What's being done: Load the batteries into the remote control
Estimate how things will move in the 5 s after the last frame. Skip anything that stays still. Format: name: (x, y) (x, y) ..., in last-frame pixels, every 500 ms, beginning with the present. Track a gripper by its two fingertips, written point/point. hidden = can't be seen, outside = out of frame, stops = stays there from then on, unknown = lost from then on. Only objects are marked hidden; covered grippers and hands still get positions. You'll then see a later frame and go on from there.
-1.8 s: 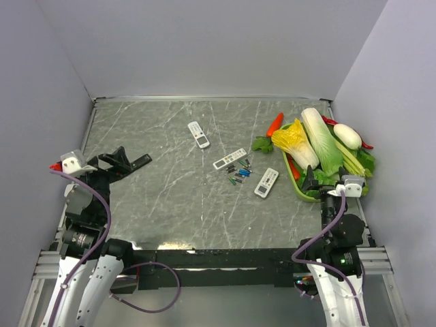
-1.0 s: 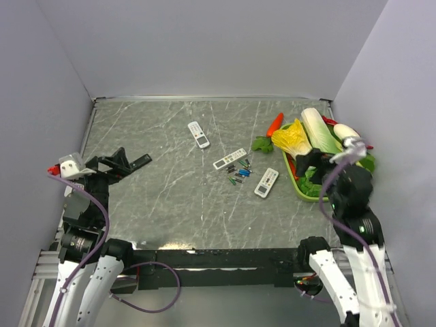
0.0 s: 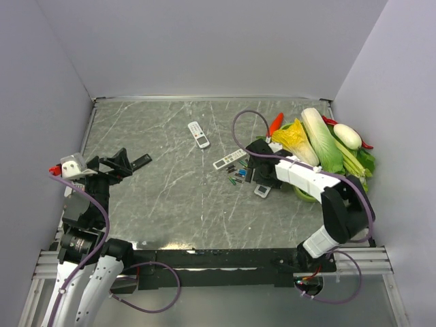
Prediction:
white remote control with beige back: (266, 183) (266, 183) (268, 183) (257, 169) (227, 167) (210, 172) (204, 175) (198, 176) (192, 175) stops
robot's left gripper: (98, 156)/(123, 148) (98, 156)/(123, 148) (101, 156)/(126, 148) (134, 150)/(156, 152) (175, 153)/(183, 157) (191, 154)/(195, 159) (200, 160)/(203, 163) (195, 162)/(199, 162) (183, 164)/(189, 160) stops
robot's right gripper: (252, 181)/(272, 186) (254, 184)/(271, 190) (258, 188)/(270, 193) (251, 176)/(262, 178) (222, 176)/(227, 172) (207, 187)/(207, 181) (202, 188)/(201, 182) (200, 190)/(200, 184) (195, 189)/(203, 177) (186, 192)/(197, 181) (193, 187)/(197, 183)

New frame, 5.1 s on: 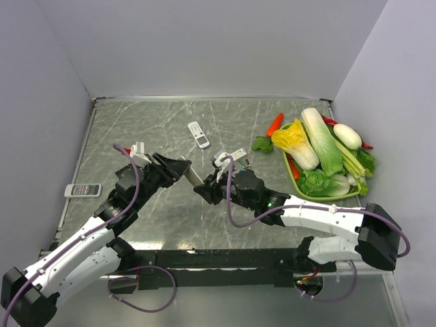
white remote control with beige back: (192, 175) (204, 168) (208, 173) (209, 182) (209, 187) (208, 189) (196, 180) (192, 174) stops
robot's left gripper: (182, 165)/(188, 161) (176, 161)/(188, 161) (181, 156)/(196, 169) (196, 161)/(203, 186) (204, 182)/(204, 198) (201, 190)/(201, 195) (193, 183)/(195, 188) (191, 178)/(192, 181) (193, 178)/(193, 181) stops
robot's right gripper: (195, 187)/(198, 183) (211, 179)/(214, 177) (216, 187)/(218, 183) (221, 192)/(222, 188) (220, 196)/(221, 192) (218, 199)/(219, 186) (215, 192)/(219, 177) (208, 180)/(209, 168) (201, 178)/(202, 166) (195, 178)/(195, 176) (195, 181)/(195, 174)

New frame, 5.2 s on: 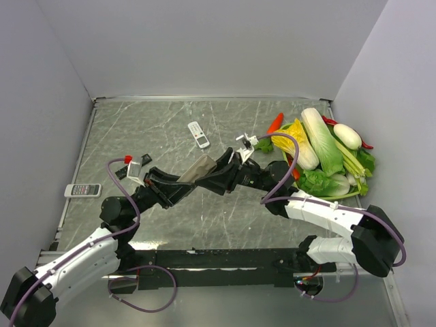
white remote control with beige back: (195, 174) (199, 176) (198, 182) (198, 189) (196, 191) (195, 193) (195, 195) (191, 195) (186, 192) (182, 189) (185, 191)
robot's left gripper: (195, 179)/(196, 183) (194, 174)/(197, 187) (203, 170)/(210, 181) (208, 179)/(210, 184) (204, 182)/(206, 187) (197, 169)/(200, 176) (202, 172)/(204, 176) (195, 171)/(197, 173) (183, 168)/(183, 168) (177, 167)/(177, 167) (185, 173)/(190, 176)
robot's right gripper: (195, 180)/(195, 173) (198, 180)/(198, 177) (198, 185)/(198, 181) (199, 190)/(199, 187) (196, 195)/(196, 191) (195, 195)/(194, 192) (195, 196)/(195, 193) (194, 197)/(193, 190) (189, 200)/(188, 192) (186, 204)/(185, 202) (189, 205)/(189, 203)

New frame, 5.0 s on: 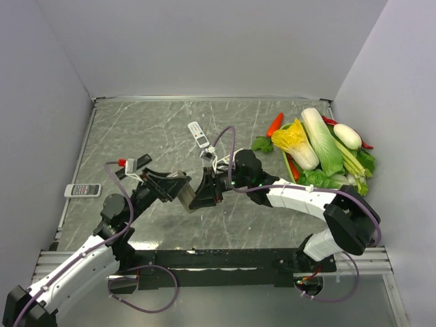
robot's right gripper: (189, 205)/(189, 203) (189, 206)/(189, 203) (190, 206)/(190, 203) (191, 207)/(192, 199) (205, 201)/(208, 175) (198, 207)/(195, 181) (193, 205)/(189, 182) (190, 205)/(186, 184) (189, 206)/(185, 186) (188, 205)/(184, 189) (188, 202)/(186, 193)

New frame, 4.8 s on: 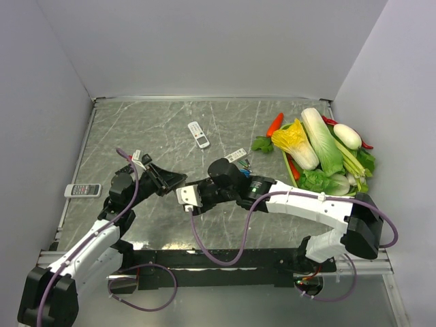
robot's right gripper: (188, 204)/(185, 192) (185, 189)/(184, 185) (191, 194)/(190, 183) (190, 204)/(187, 188) (190, 206)/(186, 189) (189, 206)/(186, 189) (188, 205)/(185, 190) (188, 205)/(185, 193) (188, 203)/(186, 192) (189, 204)/(187, 192) (188, 198)/(187, 191)

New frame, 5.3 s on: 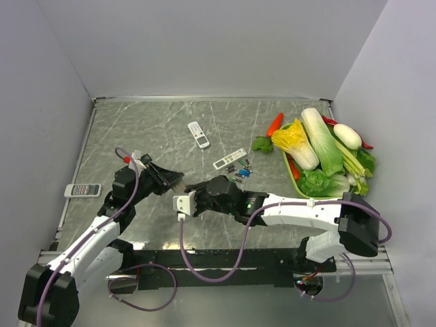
robot's left gripper: (180, 177)/(182, 174) (183, 183)/(185, 181) (183, 181)/(185, 179) (183, 181)/(185, 178) (183, 181)/(185, 179) (182, 181)/(184, 178) (179, 176)/(181, 174) (185, 181)/(187, 179) (186, 180)/(188, 179) stops
robot's right gripper: (186, 192)/(186, 186) (186, 189)/(186, 181) (192, 205)/(190, 195) (191, 207)/(189, 196) (189, 207)/(187, 196) (188, 205)/(187, 195) (187, 198)/(186, 190) (180, 188)/(181, 179) (192, 201)/(192, 185) (194, 209)/(194, 193) (193, 209)/(192, 195)

